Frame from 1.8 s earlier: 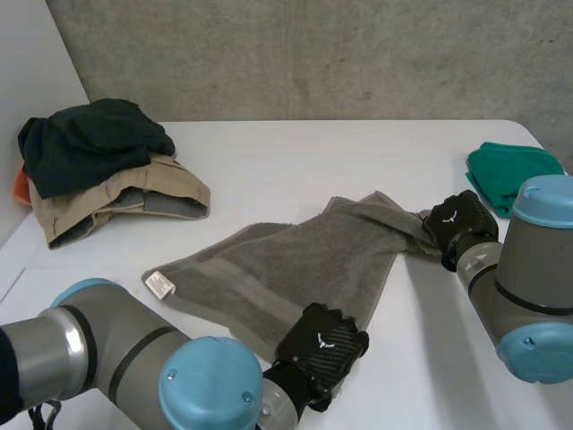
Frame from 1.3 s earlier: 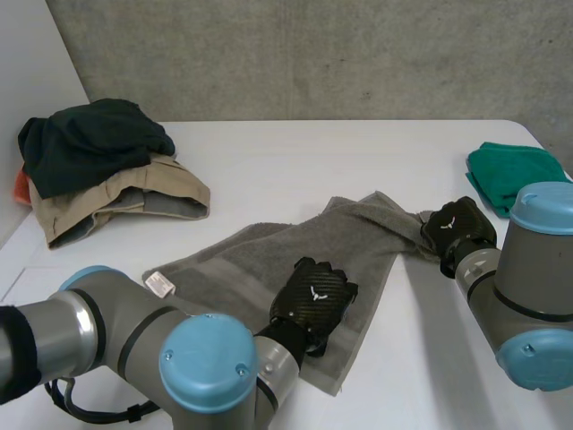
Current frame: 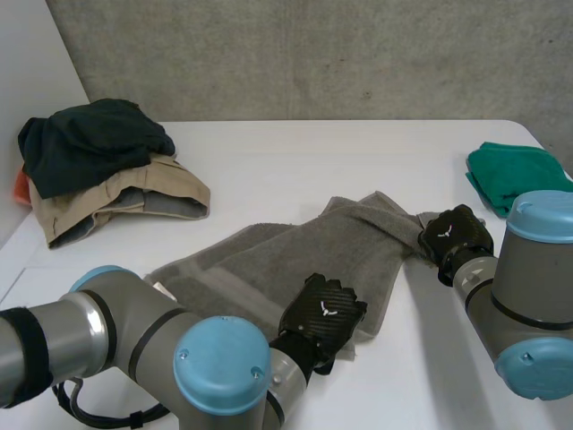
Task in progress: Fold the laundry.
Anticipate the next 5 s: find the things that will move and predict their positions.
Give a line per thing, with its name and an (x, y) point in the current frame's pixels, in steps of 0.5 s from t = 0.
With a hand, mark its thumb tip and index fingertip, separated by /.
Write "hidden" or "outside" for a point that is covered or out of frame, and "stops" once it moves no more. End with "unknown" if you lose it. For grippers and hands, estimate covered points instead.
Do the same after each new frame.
gray towel: (299, 273) (345, 202) (375, 180) (393, 133) (380, 164) (366, 177) (312, 244) (314, 186) (297, 189) (308, 195) (327, 139)
left robot hand: (345, 336)/(360, 312) (206, 157)/(208, 125) (182, 157)/(183, 130) outside (304, 228)/(309, 150) (223, 157)/(224, 116) (205, 213)/(213, 183) (206, 144)/(212, 118) (203, 211)/(210, 183) (192, 248)/(206, 219) outside
right robot hand: (429, 256)/(420, 240) (557, 150)/(540, 125) (545, 95)/(529, 81) (508, 24)/(495, 13) (402, 79)/(377, 47) (492, 72)/(468, 36) (460, 165)/(443, 141) (428, 132)/(416, 106) (418, 193)/(406, 171) (438, 204)/(427, 185) (478, 133)/(471, 114)

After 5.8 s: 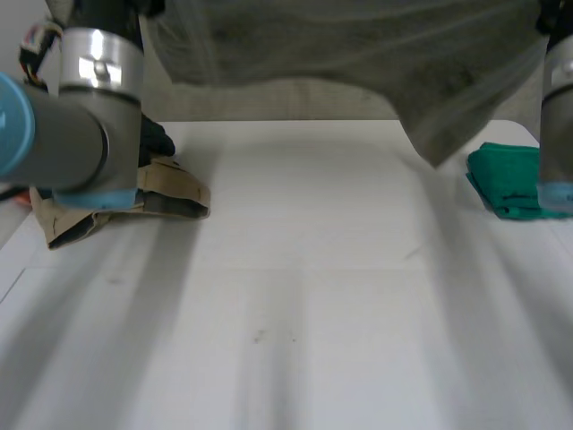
gray towel: (358, 49) (358, 112) (358, 174) (361, 219) (359, 205) (348, 207) (331, 197) (309, 181) (337, 186) (373, 201) (369, 211)
left robot hand: outside outside outside (194, 188)/(201, 157) (192, 118)/(198, 90) (180, 104)/(184, 79) (185, 86)/(189, 62) (188, 60)/(192, 36) (168, 137)/(170, 114) (195, 128)/(197, 102) (191, 155)/(193, 130)
right robot hand: (542, 18)/(540, 0) (523, 117)/(508, 82) (504, 216)/(476, 163) (439, 289)/(409, 213) (409, 267)/(403, 205) (449, 280)/(443, 220) (404, 294)/(402, 226) (385, 276)/(389, 242) (504, 161)/(492, 130) (504, 152)/(493, 128) (474, 199)/(462, 176)

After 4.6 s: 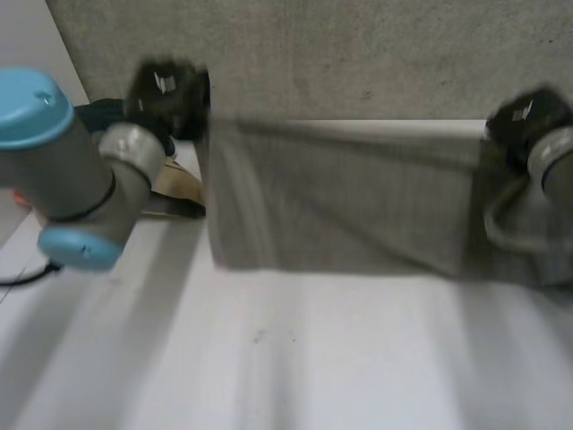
gray towel: (381, 204) (367, 213) (363, 216) (363, 226) (363, 227) (359, 225) (354, 223) (348, 233) (345, 275) (338, 267) (349, 265)
left robot hand: (203, 121)/(205, 94) (188, 164)/(190, 139) (172, 184)/(176, 159) (164, 184)/(168, 159) (153, 177)/(158, 154) (153, 177)/(157, 154) (152, 177)/(157, 154) (146, 195)/(156, 172) (170, 231)/(184, 206) (175, 220)/(191, 161) (177, 234)/(193, 155)
right robot hand: (497, 157)/(487, 134) (468, 210)/(456, 186) (468, 266)/(463, 224) (481, 313)/(471, 265) (511, 319)/(496, 288) (503, 298)/(490, 273) (496, 277)/(484, 258) (529, 257)/(513, 235) (522, 258)/(503, 235) (520, 239)/(499, 189) (540, 261)/(524, 220)

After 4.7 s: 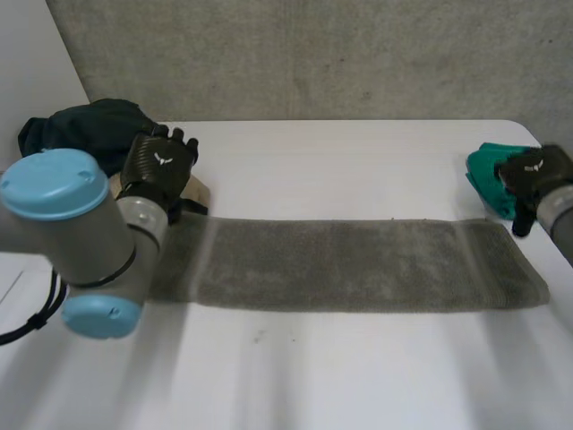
gray towel: (336, 264) (358, 265) (389, 276) (345, 278) (346, 277) (346, 272) (339, 279) (329, 284) (332, 285) (330, 281) (325, 275)
left robot hand: (177, 215)/(193, 142) (177, 246)/(193, 164) (166, 231)/(182, 142) (184, 235)/(202, 144) (312, 270)/(346, 188) (269, 253)/(282, 190) (231, 259)/(246, 172) (266, 261)/(282, 173) (284, 283)/(301, 222) (288, 285)/(318, 224) (318, 269)/(369, 181)
right robot hand: (519, 232)/(498, 170) (553, 279)/(541, 253) (466, 193)/(445, 161) (358, 288)/(315, 222) (442, 342)/(410, 262) (437, 309)/(419, 271) (340, 279)/(333, 248) (338, 276)/(327, 211) (383, 297)/(358, 221) (365, 303)/(343, 248) (338, 295)/(327, 265)

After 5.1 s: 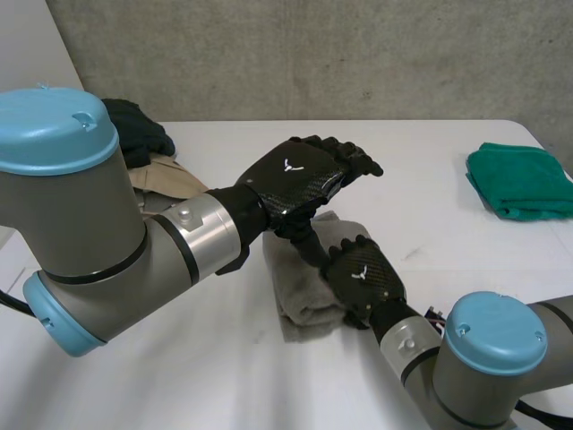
gray towel: (324, 273) (414, 145) (459, 153) (505, 162) (533, 167) stops
dark green shorts: (90, 145) (90, 145) (90, 145) (90, 145) (104, 138) (141, 121) (194, 133) (291, 242) (291, 260) stops
left robot hand: (324, 265)/(379, 172) (319, 210)/(380, 110) (318, 200)/(373, 96) (317, 190)/(367, 82) (294, 163)/(334, 68) (236, 112)/(259, 54) (218, 107)/(233, 74) (296, 239)/(333, 189) (175, 224)/(204, 168) (230, 321)/(250, 262) (278, 370)/(292, 322)
right robot hand: (333, 294)/(324, 269) (428, 133)/(421, 103) outside outside outside outside (473, 263)/(443, 179) (459, 276)/(431, 193) (415, 300)/(373, 226) (423, 300)/(377, 238) (420, 294)/(385, 250)

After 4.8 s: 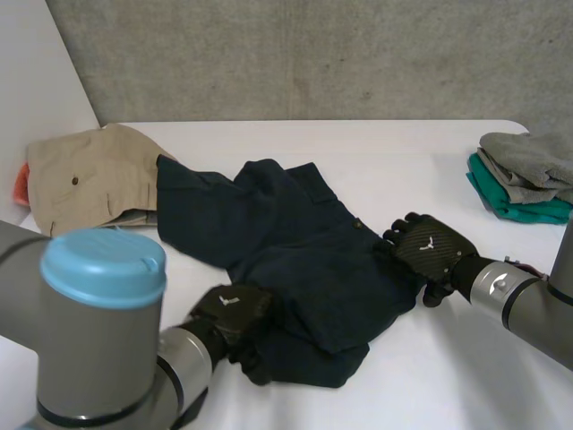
dark green shorts: (289, 260) (288, 260) (286, 237) (278, 248) (273, 251) (273, 254) (273, 252) (311, 248) (349, 244) (327, 67) (327, 224)
left robot hand: (263, 379)/(278, 318) (300, 357)/(313, 327) (218, 193)/(225, 161) (192, 219)/(199, 193) (190, 228)/(202, 193) (207, 378)/(227, 322) (219, 322)/(231, 294) (235, 240)/(247, 211) (251, 157)/(262, 127) (218, 40)/(226, 13) (237, 305)/(255, 279)
right robot hand: (428, 300)/(380, 245) (409, 285)/(392, 258) (473, 202)/(450, 172) (415, 323)/(384, 254) (396, 273)/(381, 246) (399, 273)/(384, 245) (399, 278)/(385, 251) (420, 230)/(406, 206) (441, 182)/(426, 161) (437, 52)/(427, 22) (415, 271)/(400, 249)

